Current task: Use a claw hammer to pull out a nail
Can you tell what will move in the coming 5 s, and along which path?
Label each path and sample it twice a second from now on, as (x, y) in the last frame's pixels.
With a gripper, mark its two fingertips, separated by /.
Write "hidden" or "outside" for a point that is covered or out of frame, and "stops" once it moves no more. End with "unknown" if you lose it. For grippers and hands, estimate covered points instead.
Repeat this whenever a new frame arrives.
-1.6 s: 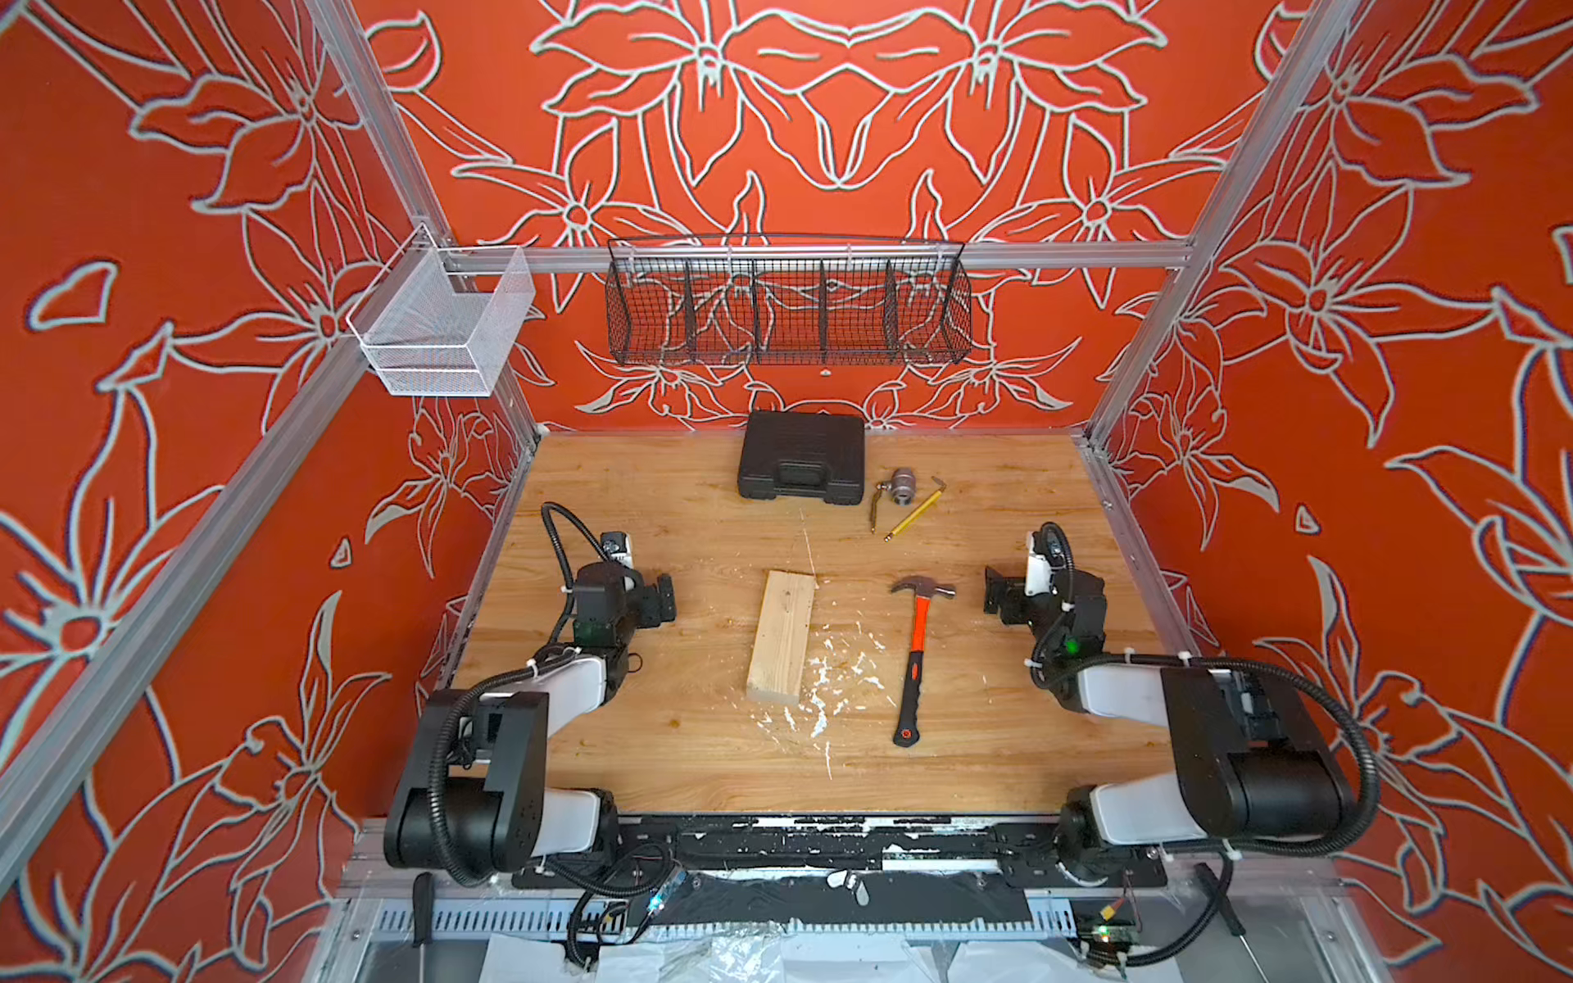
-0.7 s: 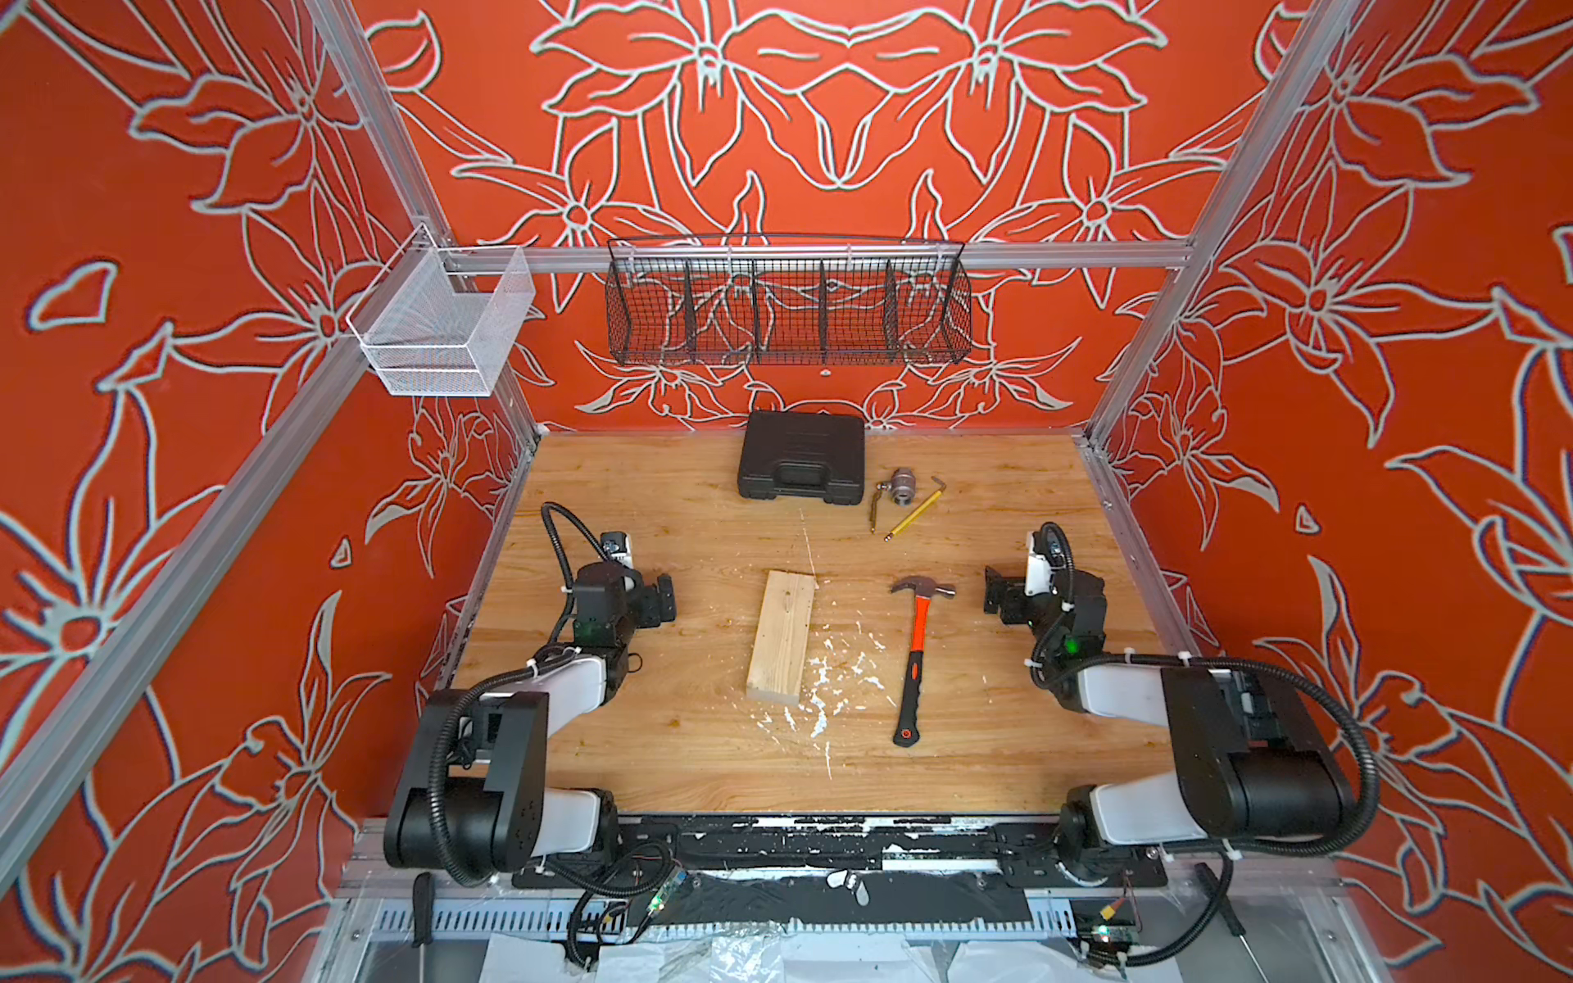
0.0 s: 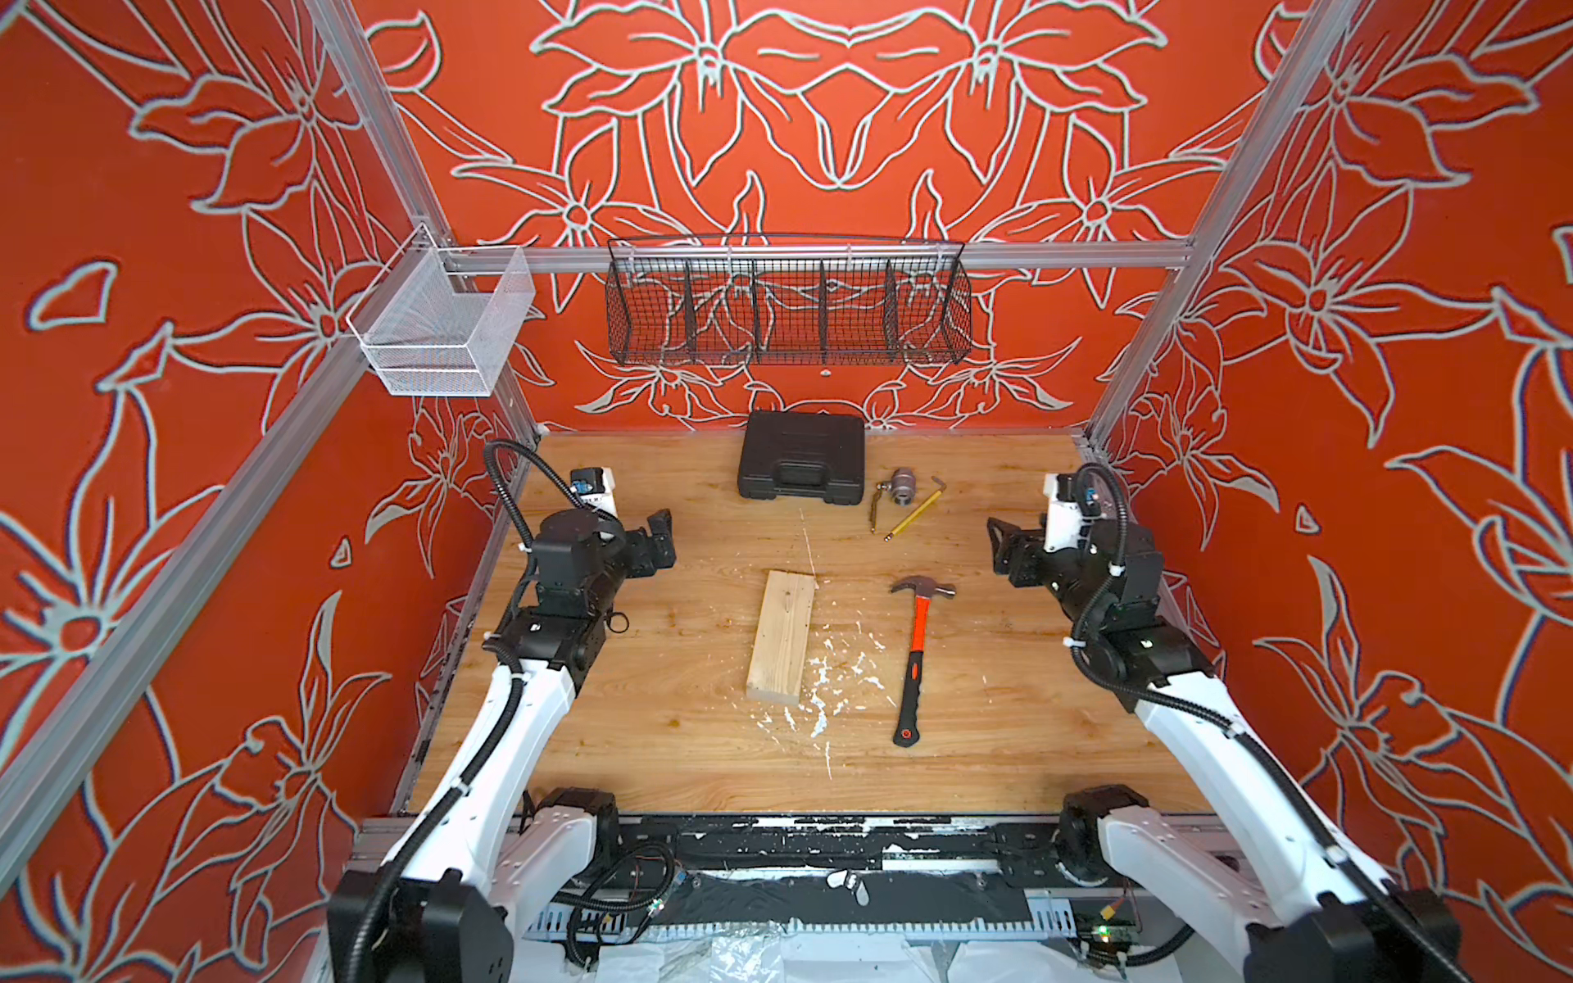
orange and black claw hammer: (914, 654) (914, 654) (914, 654) (914, 654) (915, 655) (918, 657) (922, 654) (932, 638) (941, 623) stops
robot's left gripper: (606, 520)/(667, 514) (686, 526)/(744, 541) (725, 523)/(781, 552) (744, 523)/(797, 557) (749, 522)/(801, 559) (752, 522)/(802, 561) (758, 519)/(807, 560) (798, 542)/(824, 594) (838, 569)/(843, 622) (871, 562)/(867, 601) (886, 571)/(879, 608)
robot's right gripper: (991, 520)/(1038, 517) (885, 580)/(925, 568) (907, 612)/(938, 614) (912, 617)/(933, 621) (909, 629)/(926, 633) (909, 629)/(923, 633) (914, 629)/(924, 631) (918, 599)/(928, 599) (918, 599)/(928, 599) (922, 611)/(932, 611) (923, 617)/(933, 617)

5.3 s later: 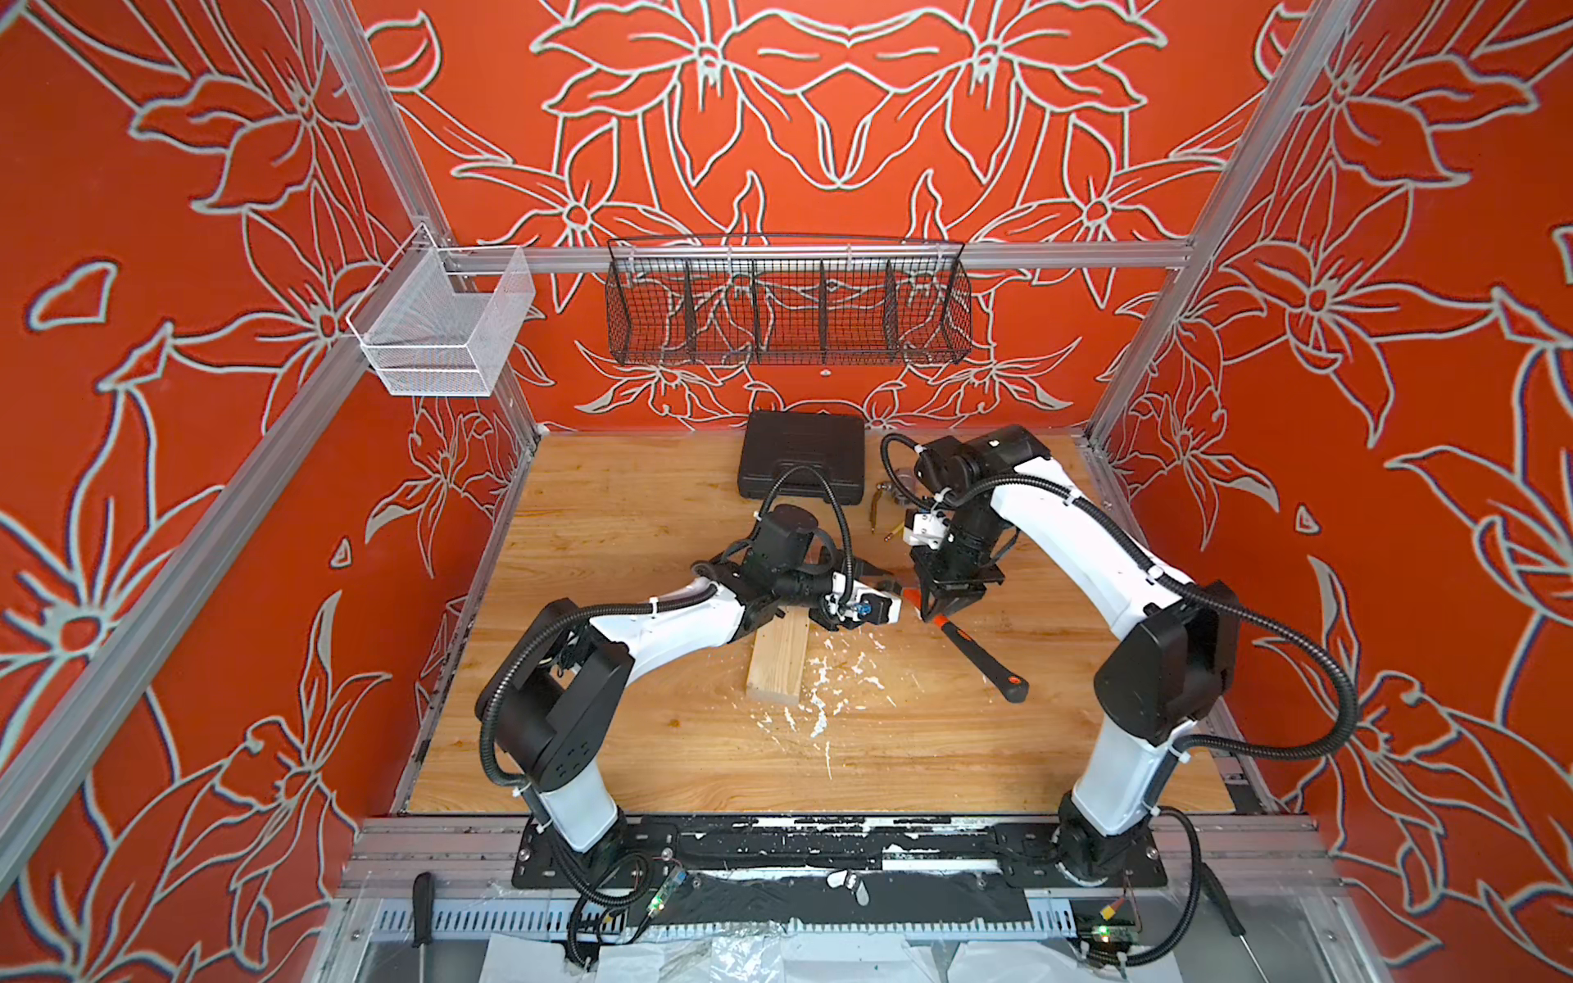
orange and black claw hammer: (951, 632) (948, 629) (946, 627) (944, 624) (954, 639) (950, 604) (953, 575) (961, 558) (966, 553) stops
robot's left gripper: (891, 577)/(884, 611) (897, 581)/(892, 609) (902, 582)/(899, 596) (899, 586)/(896, 599) (888, 605)/(886, 618) (884, 587)/(883, 600) (879, 574)/(880, 586) (888, 564)/(889, 576) (895, 567)/(896, 578) stops
robot's right gripper: (922, 617)/(932, 617) (921, 617)/(930, 617) (918, 614)/(928, 614) (911, 610)/(926, 611) (877, 522)/(924, 518) (977, 505)/(1040, 490) (988, 586)/(1045, 581) (958, 596)/(997, 586) (961, 558)/(987, 545) (965, 548)/(1008, 532) (955, 527)/(979, 509)

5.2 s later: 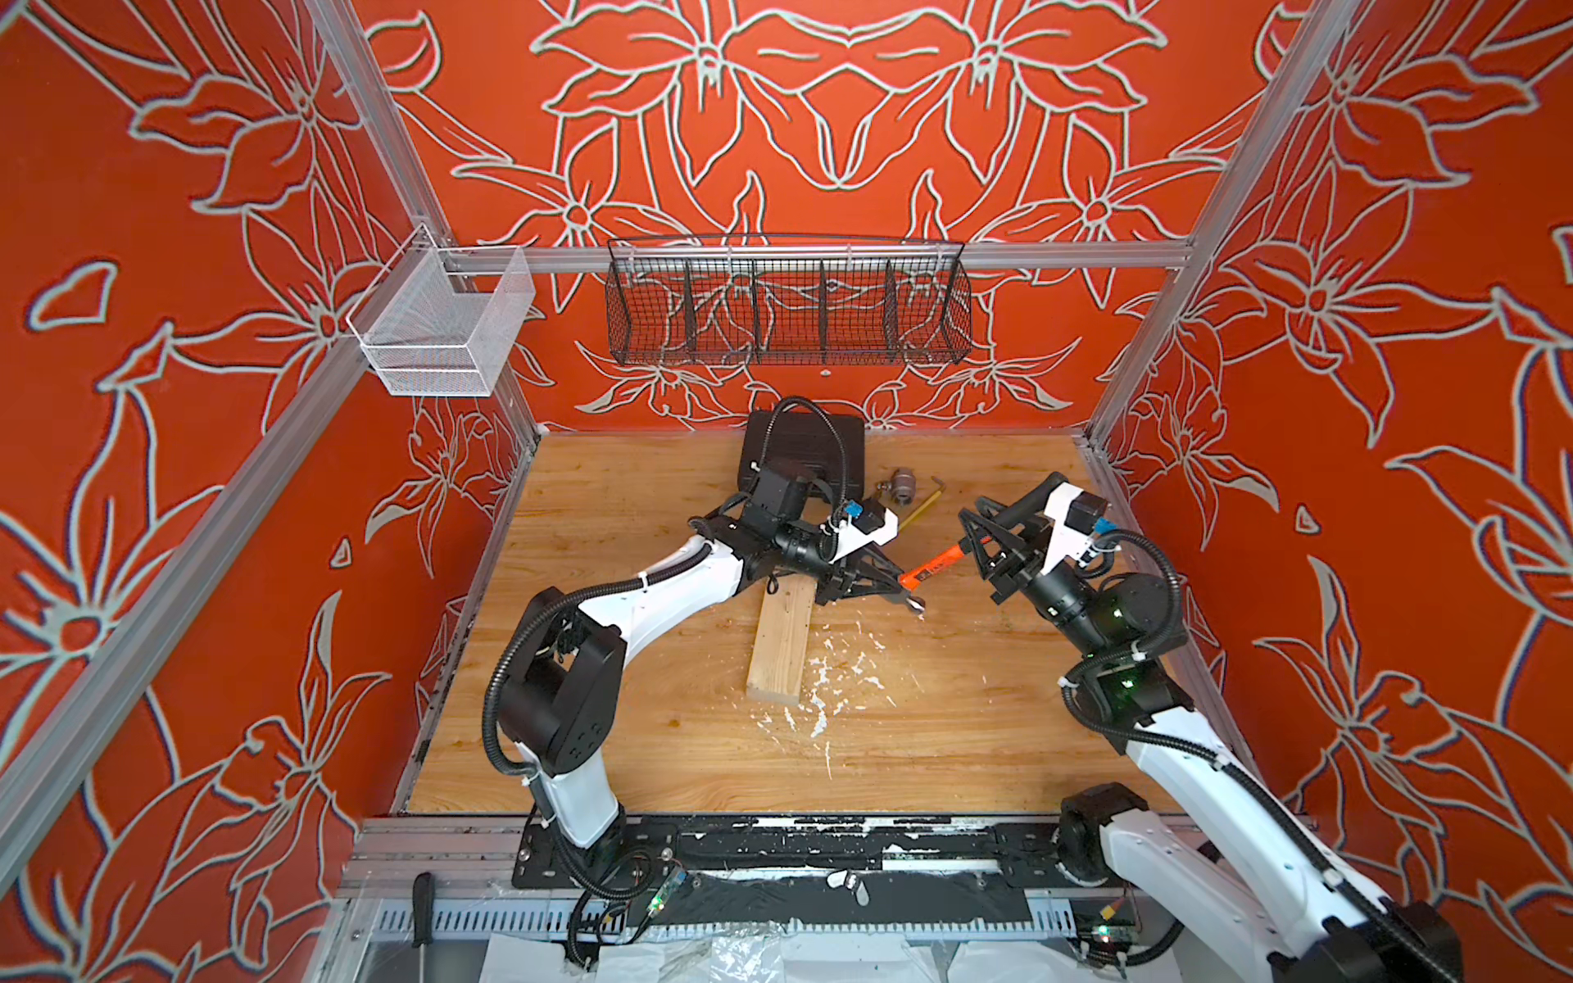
orange and black claw hammer: (966, 543) (966, 536) (939, 585) (907, 605) (903, 594) (908, 566) (902, 551) (901, 554) (900, 559) (898, 554) (882, 552)
robot's left gripper: (901, 577)/(900, 588) (904, 577)/(903, 588) (895, 547)/(895, 578) (897, 563)/(898, 599) (896, 560)/(898, 597) (889, 555)/(893, 595) (902, 565)/(907, 591) (903, 580)/(903, 588) (897, 590)/(897, 597) (897, 585)/(897, 591) (854, 534)/(868, 597)
robot's right gripper: (960, 514)/(974, 503) (955, 503)/(966, 492) (933, 510)/(938, 504) (888, 527)/(893, 521) (881, 523)/(886, 516) (891, 499)/(897, 491) (893, 475)/(899, 467) (885, 487)/(890, 478) (888, 504)/(899, 485) (886, 503)/(891, 495) (866, 492)/(870, 484)

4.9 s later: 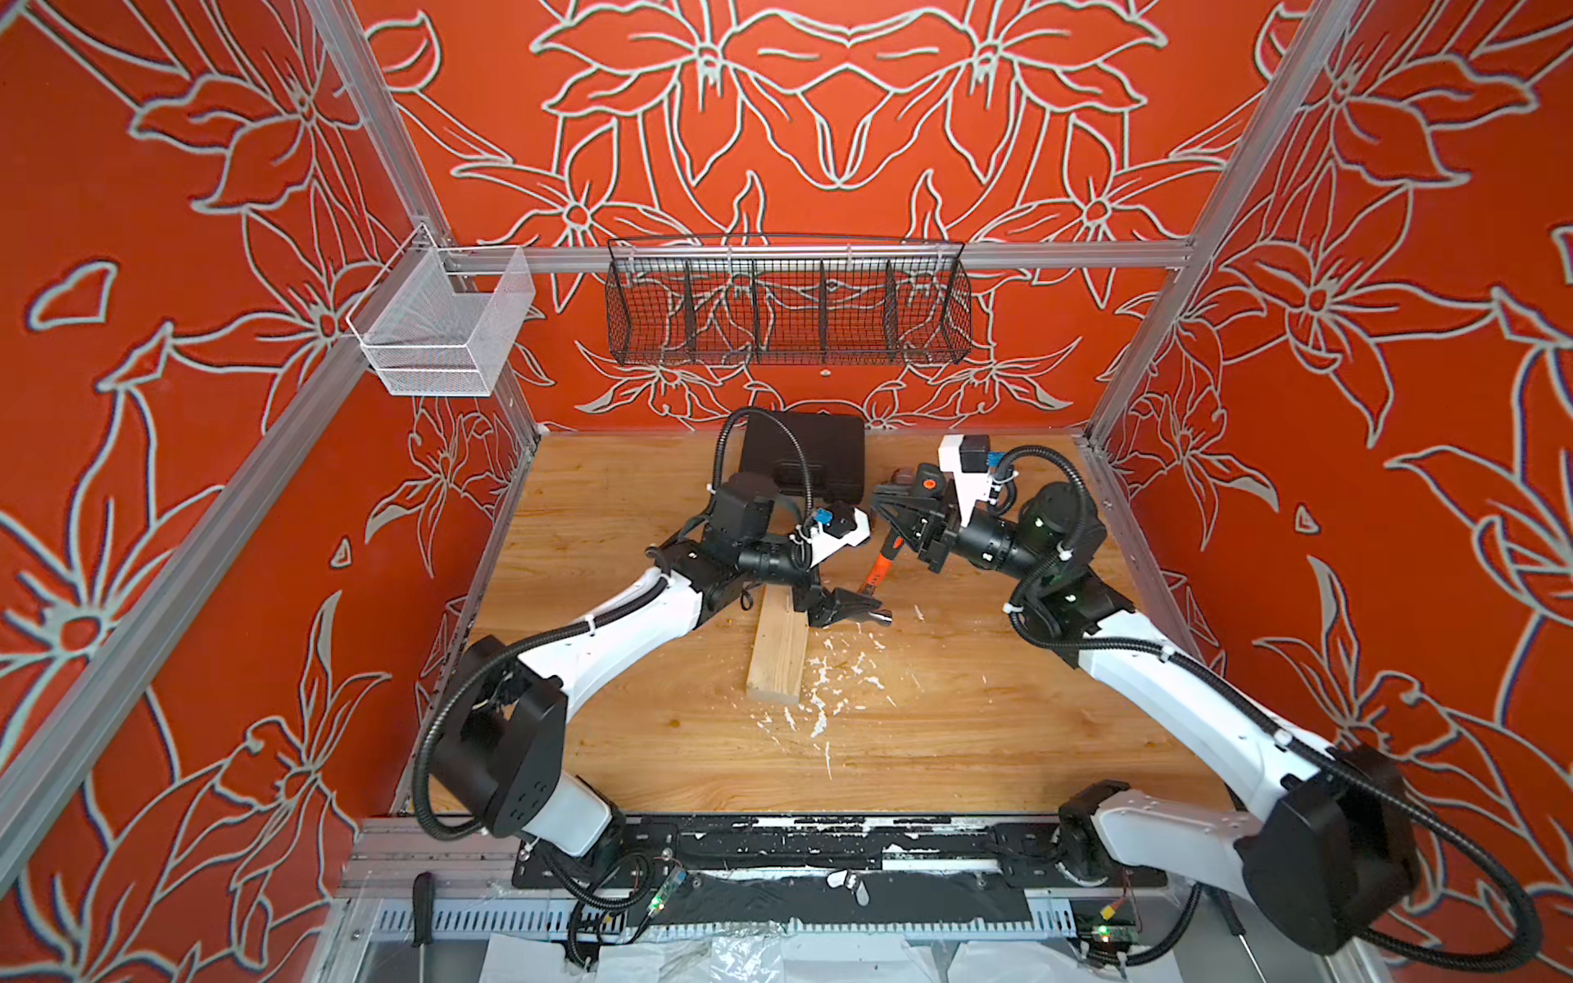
orange and black claw hammer: (890, 550) (851, 558) (839, 564) (818, 567) (808, 568) (802, 568) (799, 568) (796, 565) (796, 567) (802, 570) (842, 568)
robot's left gripper: (868, 544)/(878, 603) (745, 497)/(791, 538) (692, 550)/(745, 546) (720, 576)/(745, 571) (730, 596)/(748, 592) (740, 609)/(756, 604) (745, 613)/(761, 608) (749, 615)/(763, 610) (748, 617)/(763, 612) (758, 576)/(776, 573) (774, 570)/(791, 566)
robot's right gripper: (871, 496)/(876, 488) (819, 495)/(823, 488) (795, 516)/(800, 508) (766, 522)/(770, 514) (753, 522)/(758, 514) (743, 521)/(747, 513) (741, 525)/(746, 516) (735, 522)/(740, 513) (735, 521)/(740, 512) (743, 524)/(748, 515) (770, 521)/(776, 512)

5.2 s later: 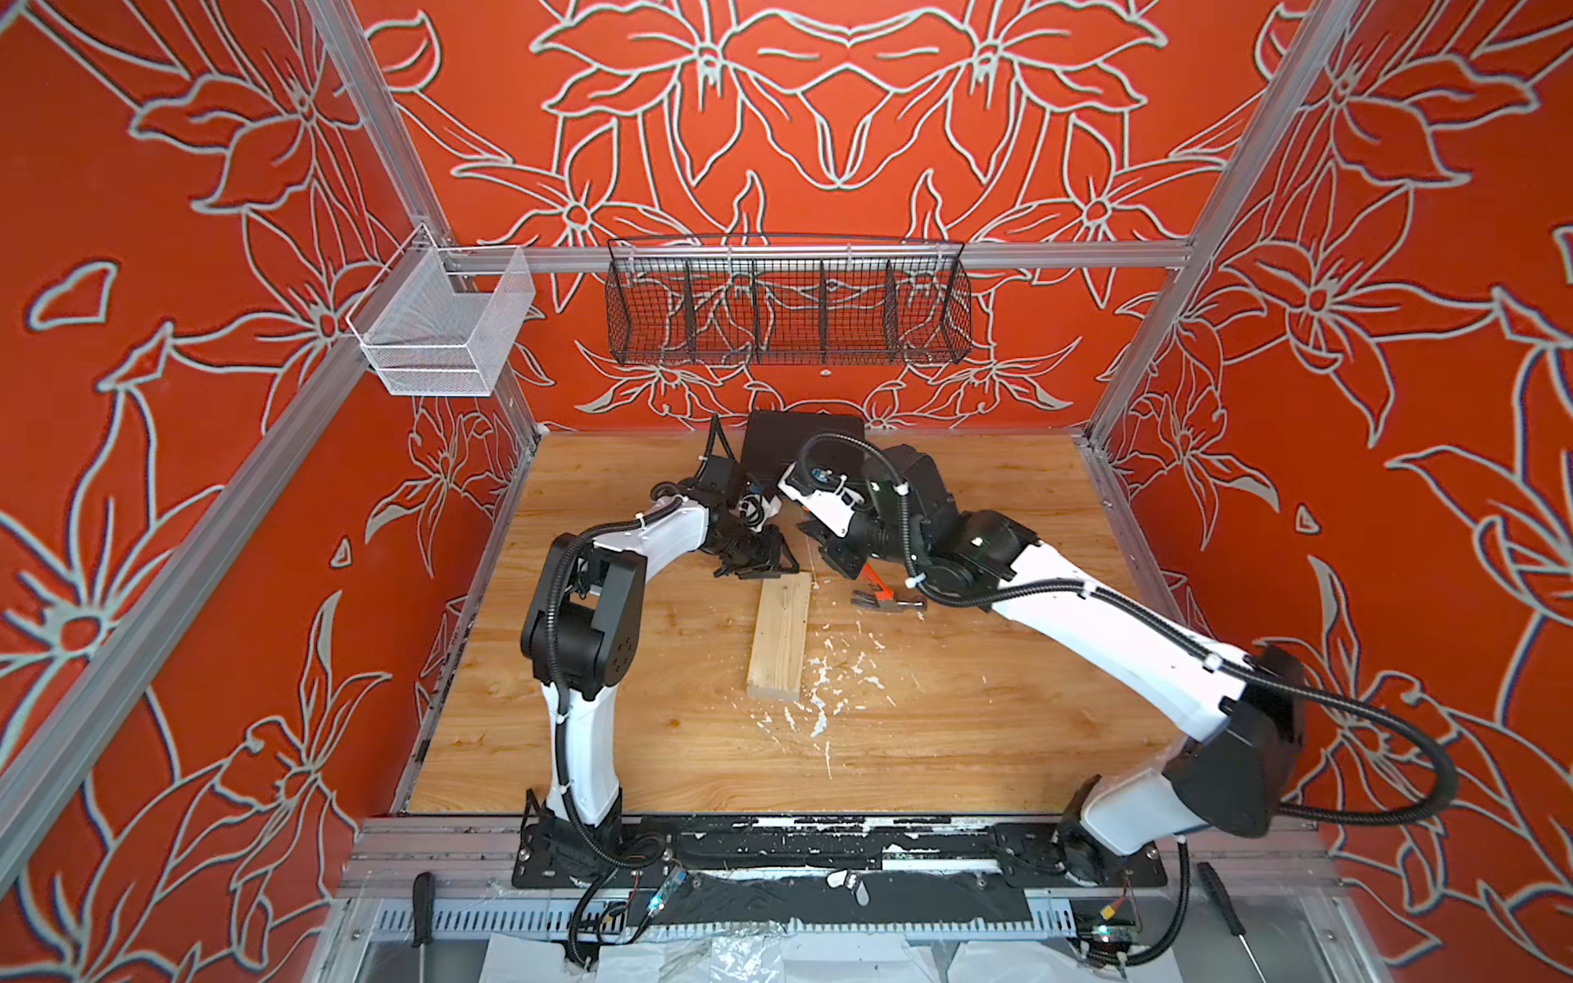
orange and black claw hammer: (858, 568) (886, 583) (898, 590) (919, 597) (938, 613) (942, 617) (944, 623) (937, 628) (918, 619) (891, 610) (866, 612)
light wooden block with nail: (779, 636) (779, 636) (786, 636) (804, 636) (822, 639) stops
robot's left gripper: (781, 573)/(798, 570) (749, 557)/(778, 550) (759, 575)/(788, 565) (819, 580)/(845, 574) (862, 588)/(890, 587) (858, 600)/(887, 600) (867, 622)/(893, 625) (880, 555)/(913, 563) (759, 532)/(802, 552) (748, 602)/(771, 621) (768, 625)/(778, 635)
robot's right gripper: (797, 520)/(804, 510) (828, 542)/(835, 533) (837, 539)/(844, 530) (864, 540)/(872, 531) (886, 559)/(894, 549) (888, 562)/(896, 552) (893, 569)/(900, 558) (876, 584)/(882, 573) (858, 580)/(864, 569) (833, 566)/(837, 556) (813, 567)/(817, 557)

